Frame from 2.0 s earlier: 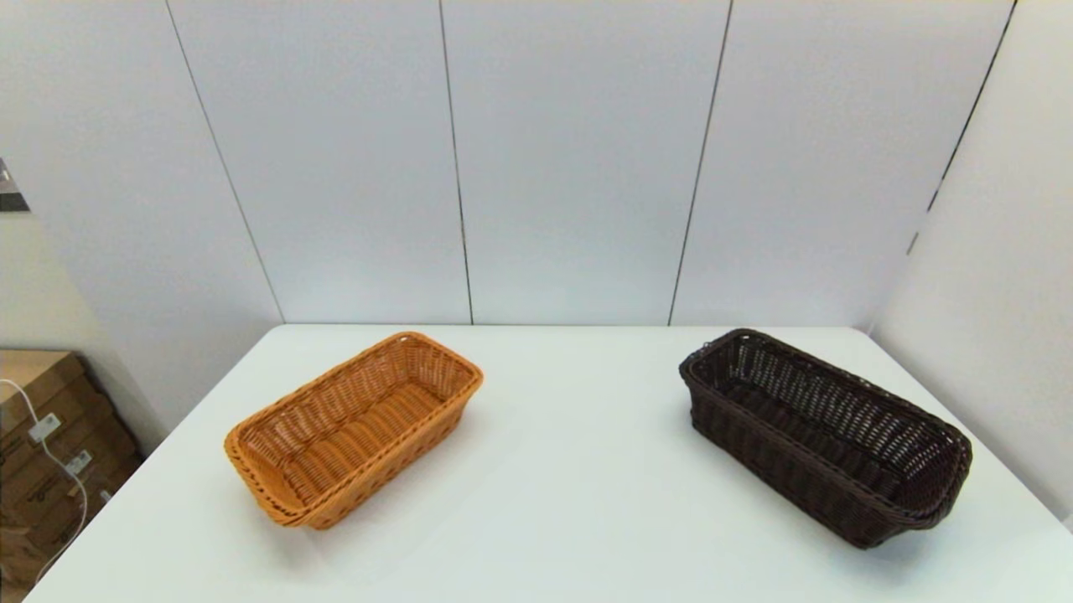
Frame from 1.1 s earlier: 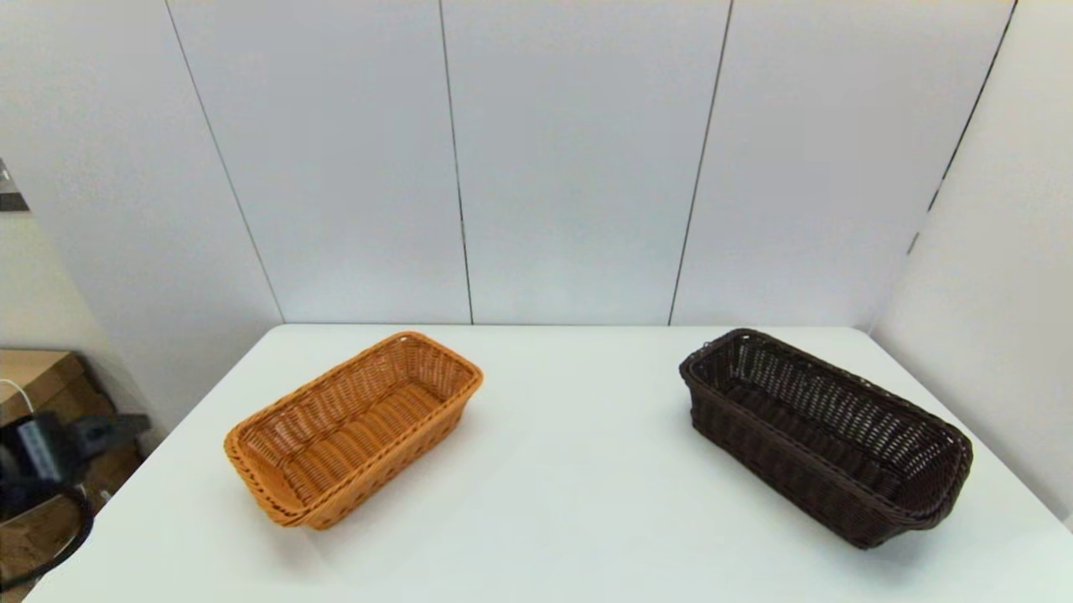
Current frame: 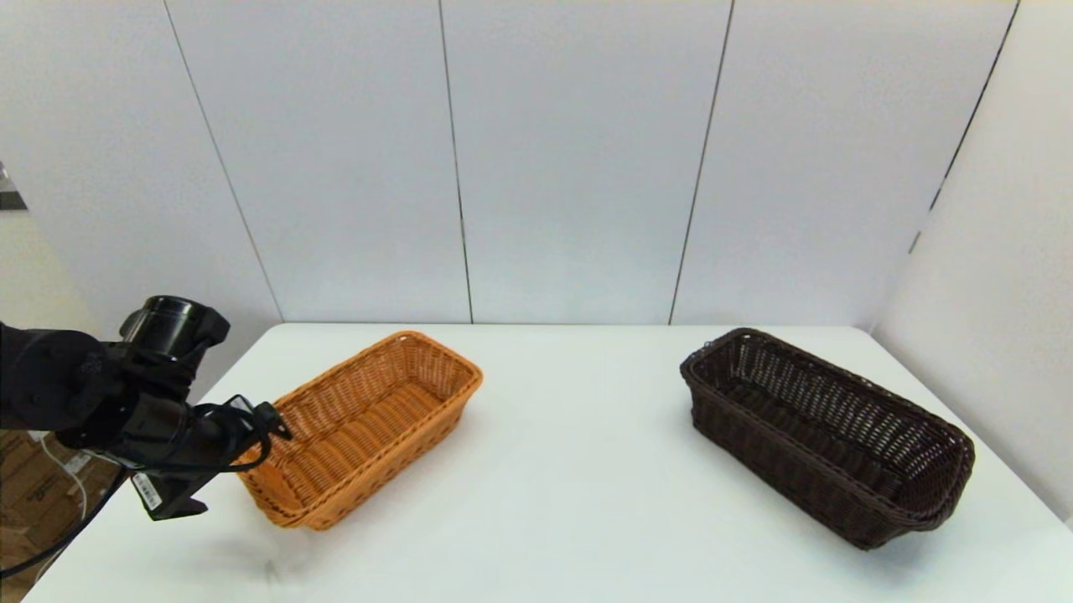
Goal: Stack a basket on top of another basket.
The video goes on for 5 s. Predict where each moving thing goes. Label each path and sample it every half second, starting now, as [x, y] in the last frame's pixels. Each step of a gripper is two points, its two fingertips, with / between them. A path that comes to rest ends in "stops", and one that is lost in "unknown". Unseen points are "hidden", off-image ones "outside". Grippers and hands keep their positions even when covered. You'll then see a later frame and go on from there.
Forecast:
orange wicker basket: [354, 429] [354, 429] [354, 429] [362, 423] [383, 405] [417, 395] [503, 430] [541, 459] [560, 497] stops
robot's left gripper: [205, 499]/[282, 434] [231, 520]/[303, 457] [250, 520]/[295, 478] [273, 491]/[282, 482] [303, 457]/[310, 448] [320, 451]/[328, 443] [392, 453]/[401, 449] [425, 462]/[435, 459] [441, 479]/[450, 477] [442, 481]/[451, 479] [421, 482]/[465, 474]

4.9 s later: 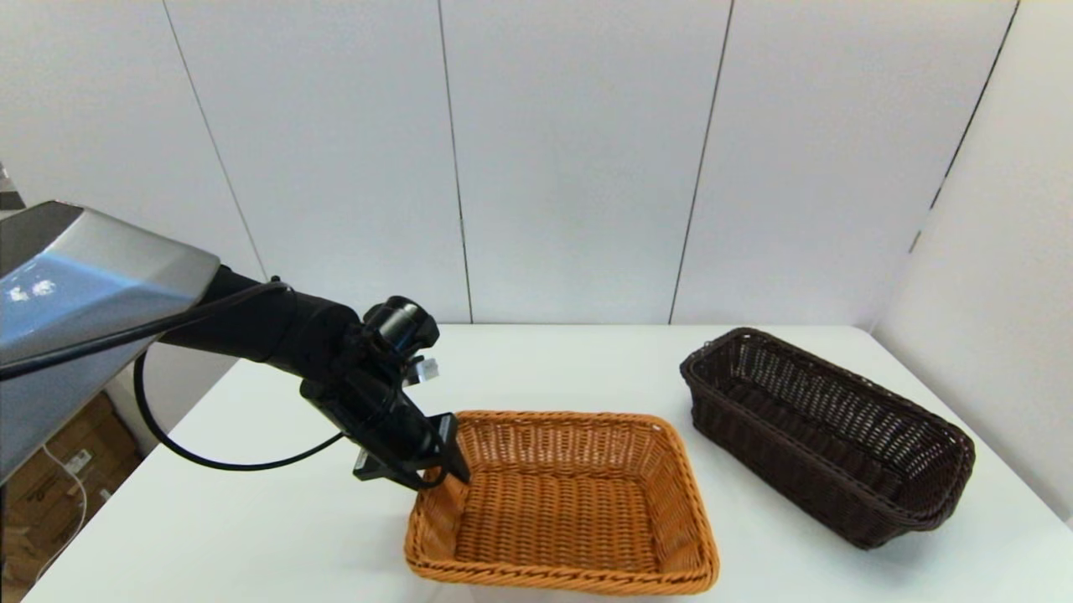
robot's left gripper: [424, 482]/[464, 475] [391, 450]/[451, 437] [261, 416]/[340, 404] [32, 548]/[143, 550] outside outside outside outside stops
robot's right gripper: outside outside outside outside outside outside outside outside outside [1045, 482]/outside [925, 444]/[1040, 511]

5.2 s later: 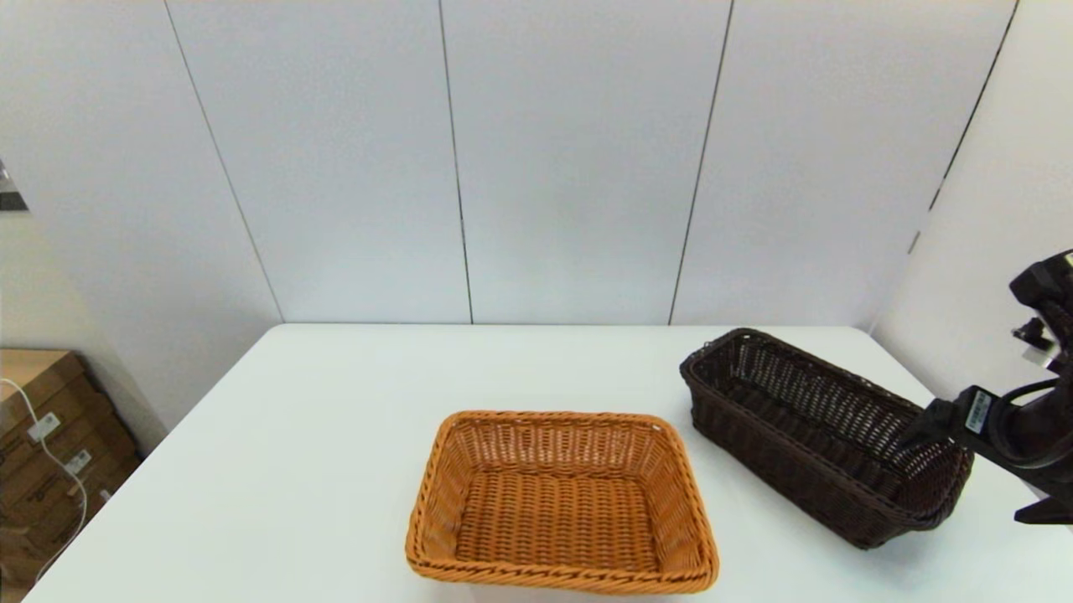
dark brown wicker basket: [825, 437] [825, 437] [825, 437] [820, 433] [814, 428] [818, 415] [836, 384] [823, 367] [773, 381] [703, 403] [639, 420]
robot's right gripper: [902, 442]/[1012, 509] [862, 438]/[958, 499] [876, 455]/[966, 518] [871, 468]/[955, 527] [886, 486]/[905, 501] [887, 473]/[896, 483] [907, 447]/[914, 457] [909, 416]/[916, 426] [871, 423]/[881, 431] [810, 427]/[821, 434] [745, 431]/[756, 436]

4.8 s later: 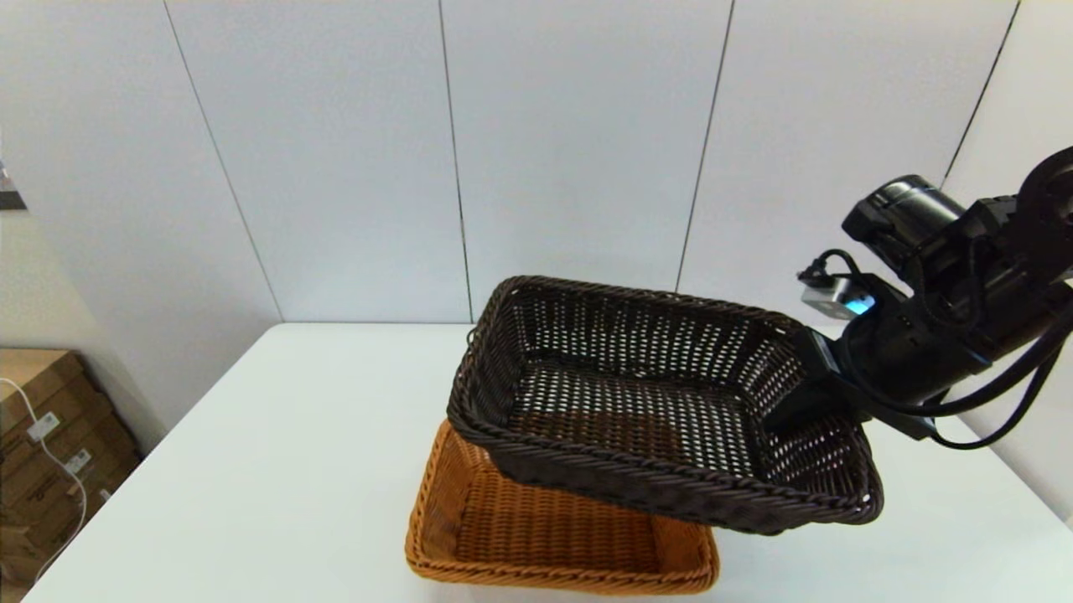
dark brown wicker basket: [662, 405] [604, 440] [565, 437] [558, 444] [557, 451] [558, 458] [559, 463] [560, 464] stops
robot's right gripper: [768, 424]/[779, 430] [717, 449]/[728, 453] [681, 442]/[692, 446] [665, 447]/[676, 450] [660, 451]/[671, 455] [661, 459]/[671, 462] [661, 464]/[672, 468] [663, 464]/[673, 467] [646, 453]/[693, 467] [642, 418]/[706, 440] [680, 382]/[757, 411]

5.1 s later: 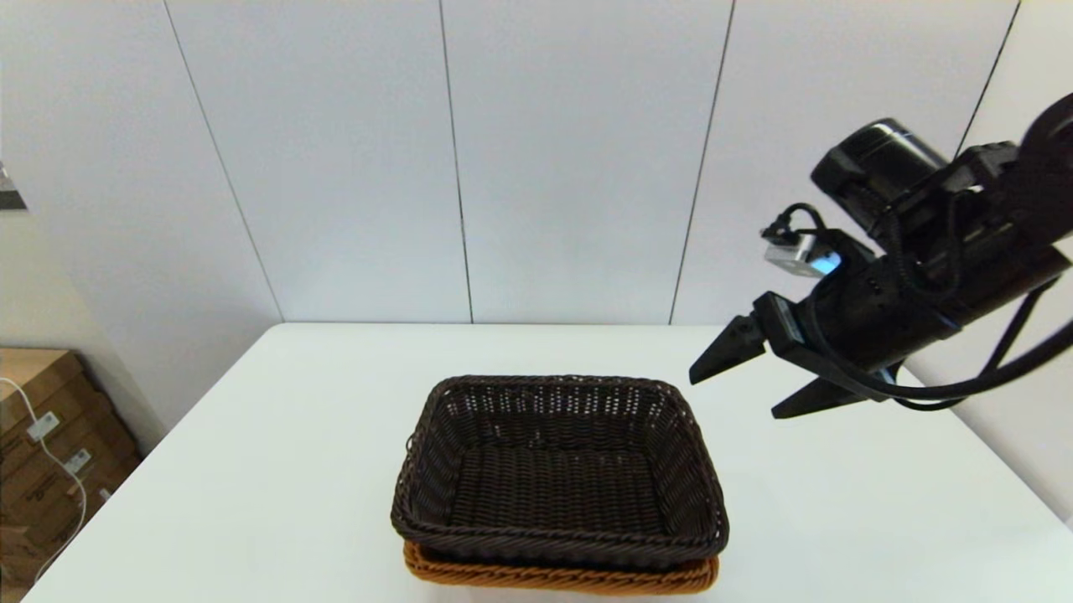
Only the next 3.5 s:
robot's right gripper: [691, 377]/[768, 408] [860, 385]/[939, 422] outside outside outside outside outside outside

